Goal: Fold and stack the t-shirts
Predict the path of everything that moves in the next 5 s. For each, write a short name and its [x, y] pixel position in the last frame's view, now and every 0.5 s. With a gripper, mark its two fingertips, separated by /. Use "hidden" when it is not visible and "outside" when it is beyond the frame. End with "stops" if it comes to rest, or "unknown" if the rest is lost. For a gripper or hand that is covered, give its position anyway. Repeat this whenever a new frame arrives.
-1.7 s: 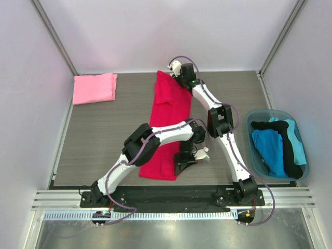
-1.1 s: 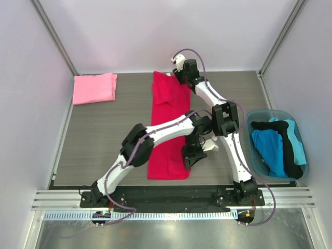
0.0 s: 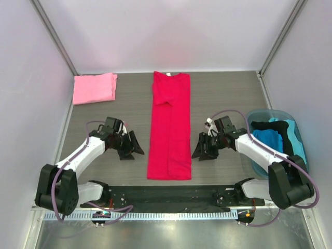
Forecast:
red t-shirt: [170, 127] [170, 127] [170, 127] [170, 120] [171, 112] [171, 109] [171, 107] stops
robot's left gripper: [135, 158]/[143, 153] [141, 171]/[148, 168] [149, 173]/[152, 172] [150, 170]/[150, 170] [154, 139]/[154, 139] [154, 123]/[154, 123] [155, 113]/[155, 113] [154, 110]/[155, 110] [153, 105]/[155, 104] [142, 130]/[148, 125] [148, 135]/[153, 128]
robot's right gripper: [192, 157]/[199, 159] [189, 173]/[196, 175] [188, 173]/[193, 175] [191, 173]/[191, 173] [189, 141]/[189, 141] [191, 123]/[191, 123] [190, 111]/[190, 111] [188, 107]/[188, 107] [186, 103]/[192, 105] [193, 123]/[199, 128] [189, 129]/[194, 135]

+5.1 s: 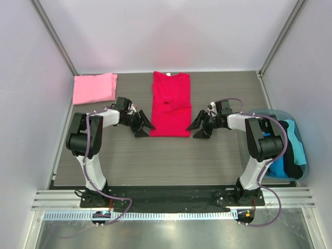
red t-shirt: [171, 105] [171, 105] [171, 106] [174, 106] [175, 108] [176, 103] [175, 97] stops
robot's left gripper: [150, 135]/[155, 129] [152, 136]/[156, 132] [153, 135]/[153, 135] [154, 127]/[154, 127] [154, 124]/[154, 124] [160, 96]/[160, 96] [158, 85]/[160, 83] [147, 84]/[155, 80] [152, 102]/[159, 98] [159, 98]/[163, 93] [165, 97]/[167, 95]
robot's right gripper: [187, 130]/[193, 136] [186, 134]/[190, 138] [188, 136]/[189, 136] [193, 129]/[193, 129] [196, 128]/[196, 128] [197, 100]/[197, 100] [191, 83]/[193, 85] [191, 75]/[195, 78] [185, 86]/[189, 89] [182, 95]/[186, 98] [181, 95]/[184, 98]

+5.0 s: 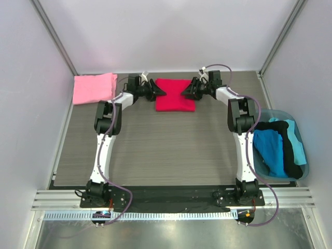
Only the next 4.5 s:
red t-shirt: [175, 95] [169, 100] [133, 101] [114, 88] [102, 79] [96, 82] [94, 84] [93, 85] stops
robot's left gripper: [165, 97]/[167, 94] [159, 100]/[159, 100] [122, 99]/[122, 99] [110, 82]/[110, 82] [97, 74]/[97, 74] [84, 77]/[84, 77] [85, 76]/[85, 76] [84, 76]/[85, 76] [65, 48]/[86, 49] [113, 94]/[130, 96]
robot's right gripper: [181, 95]/[184, 98] [187, 93]/[191, 95] [202, 87]/[206, 89] [200, 90]/[204, 93] [201, 91]/[204, 93] [198, 92]/[202, 95] [195, 94]/[200, 97] [195, 95]/[199, 98] [196, 96]/[203, 98] [197, 87]/[213, 87]

